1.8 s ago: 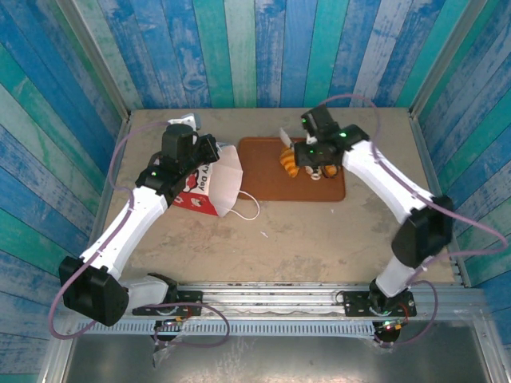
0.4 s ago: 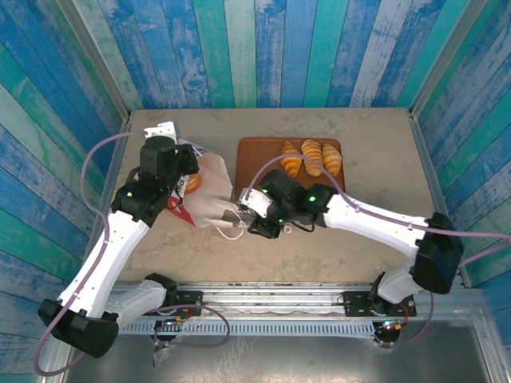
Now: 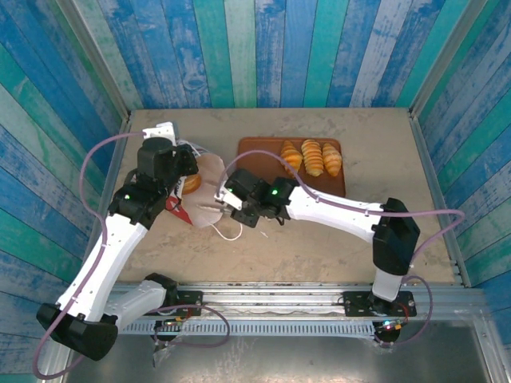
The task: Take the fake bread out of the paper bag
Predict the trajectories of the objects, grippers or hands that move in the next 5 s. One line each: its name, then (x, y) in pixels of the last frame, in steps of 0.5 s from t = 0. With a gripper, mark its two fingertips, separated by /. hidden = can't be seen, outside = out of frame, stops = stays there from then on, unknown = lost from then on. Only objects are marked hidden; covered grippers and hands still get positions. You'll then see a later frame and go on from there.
red and white paper bag: (190, 184) (189, 184) (189, 183) (189, 183) (191, 184) (195, 184) (201, 184) stops
white-tipped tongs: (230, 212) (211, 203) (200, 198) (194, 195) (215, 195) (254, 196) (284, 195) (290, 196) (297, 196) stops
round brown bun: (189, 182) (189, 183) (188, 183) (186, 183) (195, 185) (219, 181) (250, 172) (260, 174) (270, 176) (278, 178) (278, 179)
robot's left gripper: (187, 146)/(187, 146) (189, 146)/(189, 146) (191, 146)/(191, 146) (192, 146)/(192, 146) (193, 146)/(193, 146) (202, 145)/(202, 145) (207, 148)/(207, 148) stops
robot's right gripper: (236, 216)/(242, 202) (228, 209)/(233, 194) (225, 204)/(230, 189) (221, 202)/(225, 189) (228, 206)/(234, 195) (252, 207)/(259, 200) (288, 203)/(294, 201) (302, 205)/(308, 207) (298, 205)/(305, 209) (303, 203)/(312, 205) (299, 196)/(312, 188)

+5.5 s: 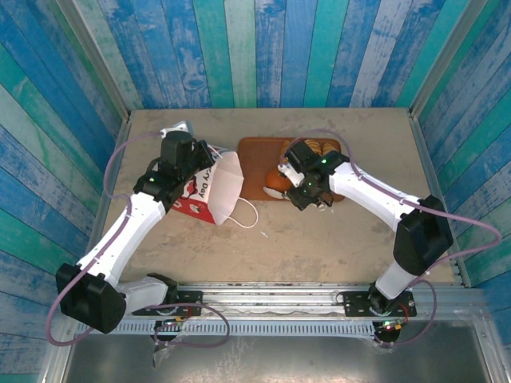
white-tipped tongs: (296, 192) (297, 192) (297, 192) (298, 192) (298, 192) (315, 193) (332, 194) (339, 195) stops
round brown bun: (279, 181) (279, 182) (280, 183) (280, 184) (280, 184) (299, 184) (318, 185) (327, 185) stops
robot's right gripper: (295, 203)/(307, 192) (296, 200)/(309, 189) (295, 202)/(305, 193) (296, 203)/(309, 193) (297, 205)/(308, 195) (313, 202)/(325, 195) (335, 205)/(350, 200) stops

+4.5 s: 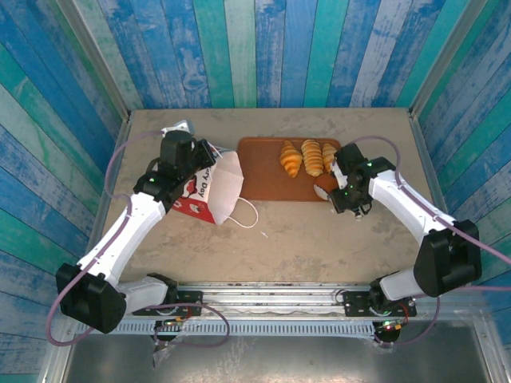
red and white paper bag: (202, 184) (202, 184) (198, 184) (191, 184) (186, 188) (183, 190) (183, 191) (186, 189) (188, 187) (187, 187) (184, 186)
white-tipped tongs: (339, 195) (339, 193) (327, 188) (307, 180) (276, 203) (241, 220) (221, 220) (213, 218) (205, 217) (204, 214) (217, 208)
orange striped bread roll: hidden hidden hidden (168, 200) (166, 205) (164, 209) (164, 209) hidden hidden hidden (185, 200)
robot's left gripper: (208, 146)/(208, 146) (208, 146)/(208, 146) (208, 146)/(208, 146) (186, 145)/(186, 145) (177, 148)/(177, 148) (171, 153)/(171, 153) (177, 153)/(177, 153) (192, 152)/(192, 152) (197, 151)/(197, 151) (197, 151)/(197, 151) (188, 154)/(188, 154)
robot's right gripper: (336, 207)/(353, 202) (337, 206)/(354, 201) (336, 200)/(353, 195) (310, 189)/(321, 183) (280, 214)/(285, 204) (244, 238)/(249, 225) (222, 229)/(230, 218) (216, 230)/(226, 220) (209, 227)/(220, 217) (208, 227)/(217, 218) (225, 219)/(233, 210)

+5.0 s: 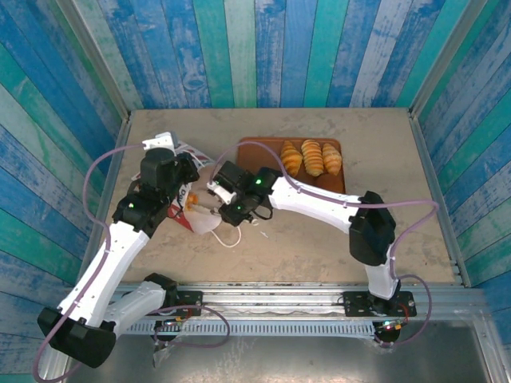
white-tipped tongs: (217, 208) (228, 209) (216, 207) (208, 206) (207, 205) (228, 207) (256, 214) (283, 211) (303, 203) (301, 196) (306, 193)
orange striped bread roll: (185, 200) (185, 201) (185, 201) (185, 201) (185, 201) (196, 201) (220, 205) (247, 199) (271, 190) (276, 188) (280, 186)
robot's right gripper: (225, 220)/(233, 210) (236, 220)/(244, 208) (225, 220)/(231, 206) (218, 218)/(224, 204) (218, 217)/(223, 206) (234, 218)/(239, 206) (258, 225)/(263, 213) (293, 226)/(300, 214) (308, 212)/(315, 202) (306, 208)/(315, 198) (313, 206)/(322, 196)

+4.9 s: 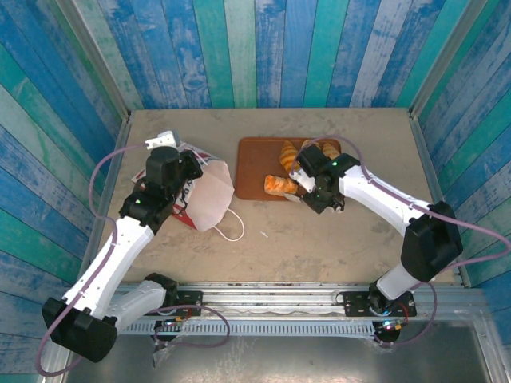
red and white paper bag: (188, 186) (188, 186) (188, 186) (188, 186) (188, 186) (188, 186) (188, 186) (188, 186) (188, 186) (182, 189) (177, 192)
white-tipped tongs: (307, 194) (302, 191) (297, 189) (291, 187) (298, 188) (305, 188) (305, 188) (304, 188) (304, 175) (302, 172) (289, 177)
orange striped bread roll: (280, 186) (281, 185) (281, 185) (282, 184) (288, 186) (295, 187) stops
robot's left gripper: (191, 152)/(191, 152) (190, 153)/(190, 153) (191, 153)/(191, 153) (191, 153)/(191, 153) (191, 153)/(191, 153) (191, 153)/(191, 153) (191, 153)/(191, 153) (191, 153)/(191, 153) (191, 153)/(191, 153) (181, 159)/(181, 159) (163, 165)/(163, 165)
robot's right gripper: (313, 207)/(322, 197) (303, 197)/(313, 187) (286, 195)/(296, 185) (293, 196)/(301, 187) (302, 198)/(310, 188) (307, 197)/(315, 188) (306, 198)/(314, 188) (305, 198)/(313, 189) (303, 185)/(312, 176) (301, 185)/(311, 175) (293, 193)/(302, 183)

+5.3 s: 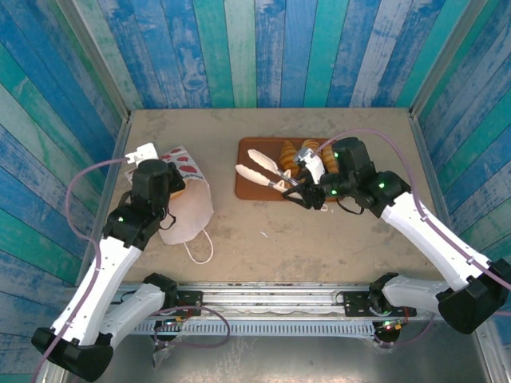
red and white paper bag: (174, 194) (185, 186) (191, 183) (192, 183) (191, 183) (189, 182) (186, 181) (185, 181) stops
white-tipped tongs: (280, 181) (274, 190) (247, 212) (227, 202) (208, 199) (197, 195) (193, 194) (199, 193) (212, 192) (206, 195) (199, 195)
robot's left gripper: (166, 164)/(166, 164) (186, 152)/(186, 152) (198, 148)/(198, 148) (202, 150)/(202, 150) (203, 151)/(203, 151) (204, 152)/(204, 152) (204, 152)/(204, 152) (199, 152)/(199, 152) (194, 154)/(194, 154) stops
robot's right gripper: (284, 195)/(290, 185) (276, 202)/(282, 193) (251, 223)/(258, 217) (232, 209)/(242, 206) (212, 211)/(223, 208) (202, 204)/(215, 202) (197, 206)/(210, 204) (202, 204)/(211, 202) (216, 203)/(225, 199) (211, 207)/(224, 201) (204, 207)/(216, 202)

